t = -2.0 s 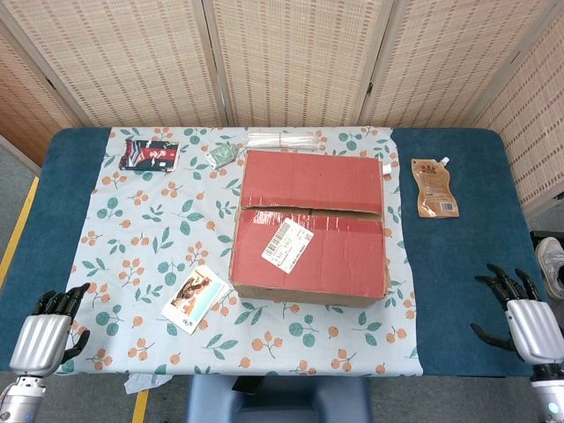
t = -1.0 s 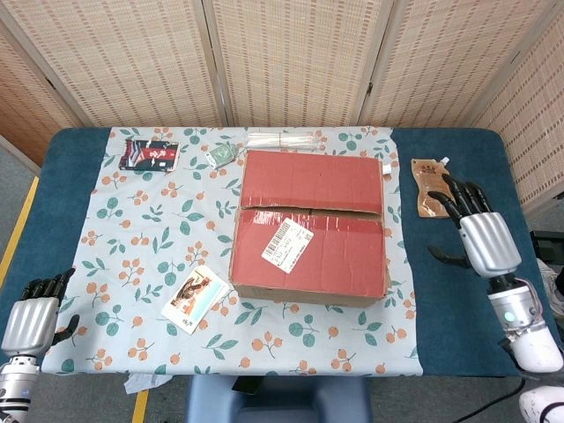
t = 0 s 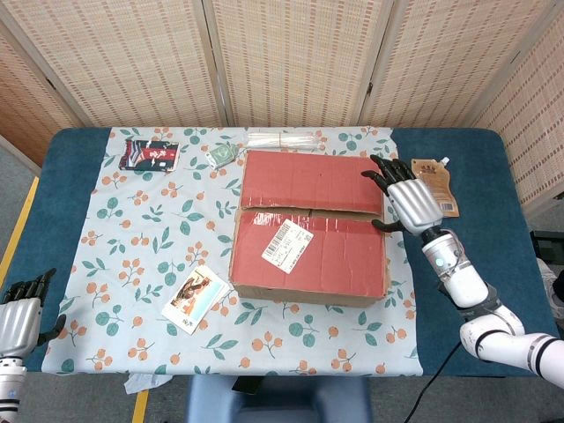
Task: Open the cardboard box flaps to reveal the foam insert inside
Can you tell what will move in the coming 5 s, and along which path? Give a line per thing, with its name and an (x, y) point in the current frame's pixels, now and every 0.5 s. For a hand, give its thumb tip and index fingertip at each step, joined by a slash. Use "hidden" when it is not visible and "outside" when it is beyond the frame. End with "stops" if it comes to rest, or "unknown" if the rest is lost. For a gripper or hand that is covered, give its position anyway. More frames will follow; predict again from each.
red and brown cardboard box: (310, 227) (310, 227) (310, 224) (311, 215) (310, 227) stops
left robot hand: (64, 315)/(55, 269) (65, 314)/(56, 268) (64, 312)/(55, 267) (60, 309)/(49, 265) (60, 309)/(49, 265) (63, 308)/(53, 264) (65, 307)/(55, 262) (64, 303)/(53, 258) stops
right robot hand: (372, 222)/(361, 174) (366, 196)/(356, 143) (369, 155)/(365, 101) (382, 113)/(388, 57) (377, 139)/(377, 84) (385, 196)/(387, 142) (377, 214)/(372, 174) (374, 230)/(366, 185) (373, 235)/(363, 191) (385, 242)/(371, 192) (398, 276)/(377, 217)

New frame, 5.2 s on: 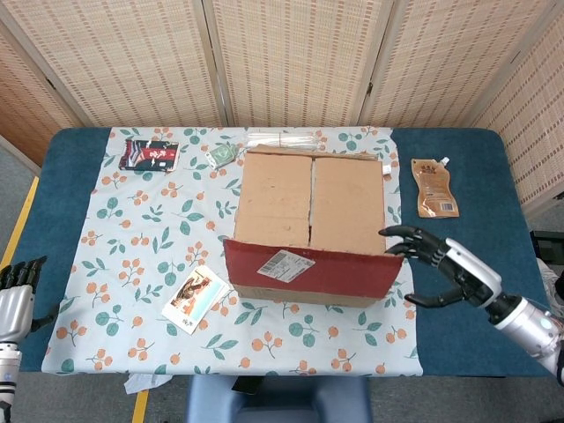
red and brown cardboard box: (311, 227) (310, 242) (309, 246) (309, 243) (309, 243) (309, 243) (309, 243) (309, 243) (309, 243) (310, 243) (314, 241)
left robot hand: (58, 304)/(47, 256) (58, 303)/(47, 256) (61, 303)/(51, 257) (63, 303)/(53, 258) (61, 304)/(51, 257) (58, 305)/(48, 257) (57, 303)/(47, 256) (52, 299)/(47, 257) (49, 296)/(51, 261) (56, 297)/(62, 266) (64, 299)/(71, 269)
right robot hand: (405, 297)/(379, 233) (408, 342)/(380, 270) (378, 300)/(373, 256) (338, 256)/(357, 240) (300, 245)/(322, 229) (289, 252)/(300, 228) (292, 253)/(303, 228) (299, 254)/(313, 230) (308, 251)/(324, 225) (326, 246)/(348, 223) (364, 249)/(395, 232)

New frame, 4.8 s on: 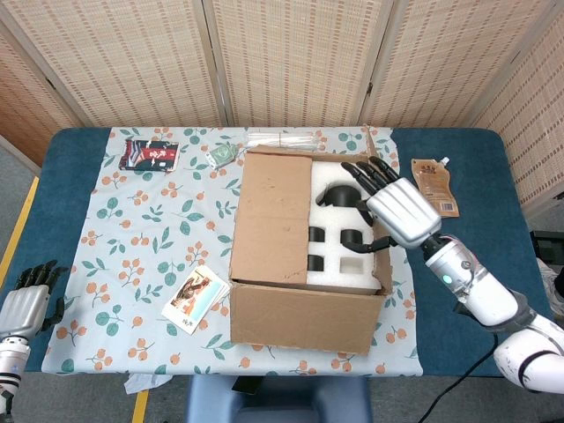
left robot hand: (61, 298)/(68, 269) (68, 298)/(76, 267) (81, 282)/(93, 251) (135, 251)/(158, 241) (218, 240)/(232, 244) (277, 237)/(285, 241) (308, 231)/(311, 233) (321, 226)/(317, 229) (315, 225)/(311, 223) (304, 220)/(306, 216) (298, 213)/(303, 207)
right robot hand: (343, 244)/(371, 226) (396, 257)/(424, 237) (444, 269)/(459, 233) (500, 279)/(523, 242) (538, 287)/(562, 251) outside outside outside outside outside outside

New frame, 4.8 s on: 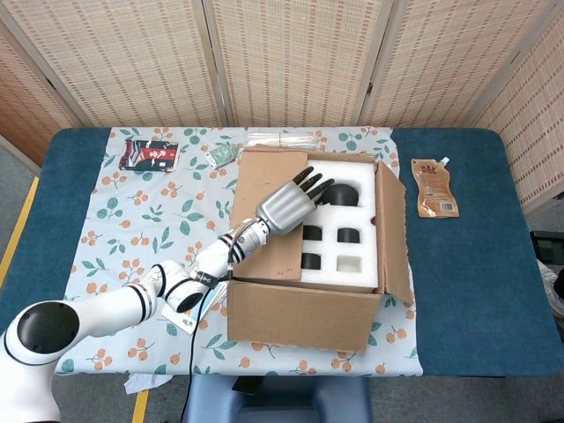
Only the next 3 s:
left robot hand: (301, 217)/(305, 211) (293, 208)/(299, 201) (276, 189)/(284, 181) (246, 164)/(253, 151) (199, 145)/(208, 127) (157, 150)/(163, 124) (86, 235)/(93, 195)

